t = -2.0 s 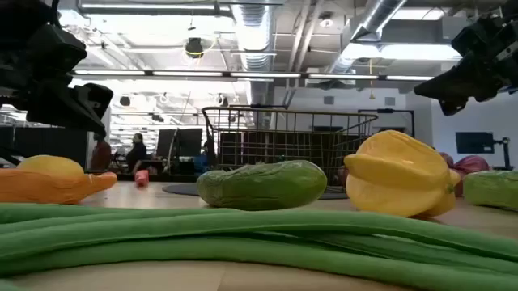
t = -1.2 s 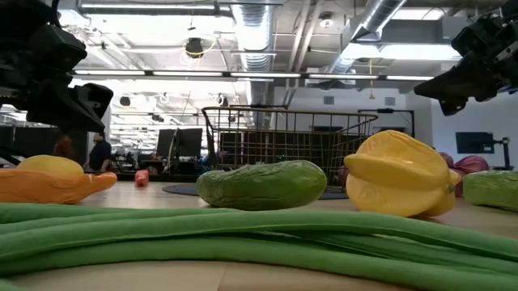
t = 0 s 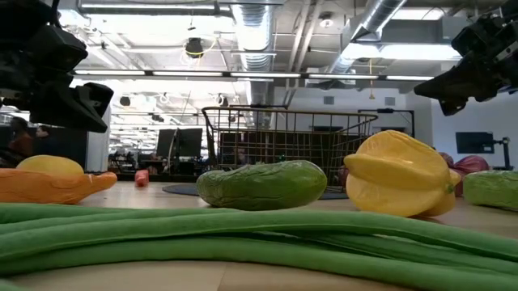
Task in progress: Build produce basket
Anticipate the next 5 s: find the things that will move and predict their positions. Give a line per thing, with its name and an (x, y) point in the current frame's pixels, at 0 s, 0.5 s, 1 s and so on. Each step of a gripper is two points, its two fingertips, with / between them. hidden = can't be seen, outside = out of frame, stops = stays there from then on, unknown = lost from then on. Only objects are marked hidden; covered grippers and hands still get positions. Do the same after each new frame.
robot's left gripper: (102, 131)/(102, 131) (108, 131)/(108, 131) (112, 132)/(112, 132) (133, 71)/(133, 71) (148, 58)/(148, 58) (149, 58)/(149, 58) (149, 56)/(149, 56) outside outside (161, 56)/(164, 54) (158, 120)/(166, 120)
robot's right gripper: (415, 92)/(414, 93) (410, 75)/(408, 77) (408, 68)/(407, 70) (404, 46)/(404, 48) (410, 20)/(409, 23) (409, 23)/(408, 26) (408, 25)/(407, 28) (408, 24)/(407, 27) (409, 21)/(408, 24) outside outside

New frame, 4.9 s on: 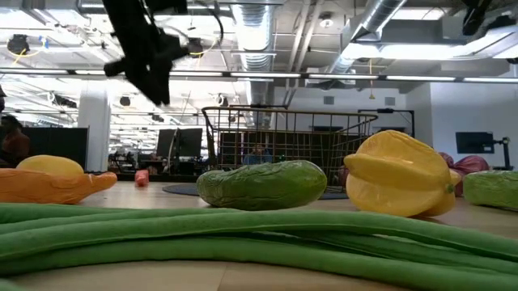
small red pepper: (142, 178) (142, 178) (142, 178) (142, 178) (143, 178) (143, 178) (147, 178) (195, 108) (224, 23) hidden hidden
robot's left gripper: (160, 109)/(166, 109) (148, 147)/(160, 149) (135, 164)/(148, 166) (144, 164)/(158, 165) (131, 171)/(145, 173) (134, 187)/(148, 186) (144, 186)/(145, 186) (200, 99)/(200, 99) (245, 20)/(245, 20) (298, 71)/(298, 70) (284, 103)/(290, 100)

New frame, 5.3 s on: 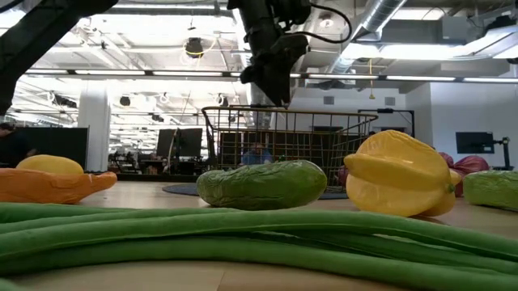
robot's left gripper: (279, 105)/(285, 103) (281, 103)/(283, 102) (283, 106)/(285, 105) (244, 82)/(245, 82) (193, 27)/(194, 27) (109, 76)/(110, 75) (83, 85)/(92, 74) (181, 75)/(193, 60) (222, 42)/(231, 27) (221, 48)/(227, 37) (218, 52)/(223, 43)
robot's right gripper: outside outside outside outside outside outside outside outside/(466, 12) (460, 67)/(458, 76) (414, 97)/(413, 101) (419, 149)/(420, 151)

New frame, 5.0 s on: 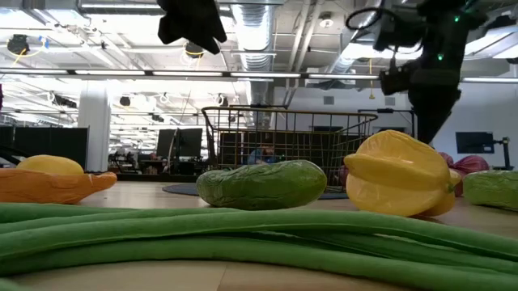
string of red onions: (427, 173) (427, 173) (440, 168) (436, 144) (403, 93) (369, 41) (345, 55) (322, 86) (307, 113) (307, 119) (306, 124)
robot's left gripper: (218, 52)/(223, 43) (219, 56)/(226, 47) (219, 56)/(226, 46) (219, 56)/(226, 46) (219, 56)/(225, 47) (219, 56)/(226, 47) (219, 56)/(225, 47) (212, 61)/(218, 53) (208, 63)/(213, 56) stops
robot's right gripper: (419, 149)/(420, 151) (419, 161)/(417, 166) (437, 190)/(434, 192) (424, 174)/(423, 174) (395, 78)/(395, 78) outside outside (277, 25)/(277, 25) (274, 82)/(274, 83) (269, 90)/(268, 90) (272, 90)/(271, 92)

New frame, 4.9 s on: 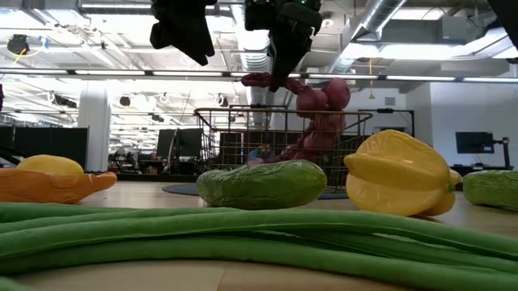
string of red onions: (306, 124) (307, 124) (301, 133) (297, 143) (296, 140) stops
robot's right gripper: (272, 90)/(271, 92) (272, 97)/(272, 98) (273, 104)/(274, 104) (267, 138)/(268, 138) (266, 127)/(266, 128) (273, 95)/(275, 99) (354, 33)/(357, 42) (441, 10)/(447, 24) (472, 50)/(483, 58) (465, 75)/(489, 78) (480, 115)/(512, 106)

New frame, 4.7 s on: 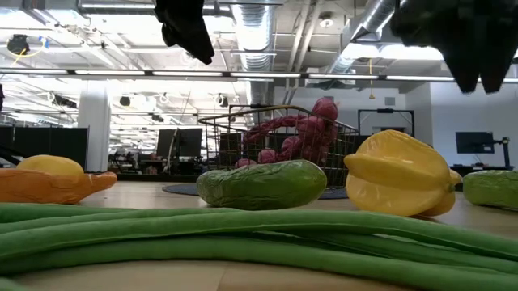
string of red onions: (295, 138) (295, 138) (295, 138) (295, 138) (295, 138) (295, 138) (295, 138) (296, 138) (298, 140) (301, 144) (303, 147)
light green gourd: (503, 191) (503, 191) (504, 191) (506, 191) (502, 187) (445, 113) (369, 51) (324, 67) (302, 99) (291, 114) (285, 125)
robot's right gripper: (470, 98)/(494, 95) (469, 130)/(509, 128) (478, 159)/outside (483, 196)/outside (493, 198)/(513, 200) (419, 122)/(434, 127) (339, 32)/(348, 37) (304, 59)/(311, 63) (289, 117)/(297, 120) (279, 130)/(287, 133) (271, 124)/(279, 128)

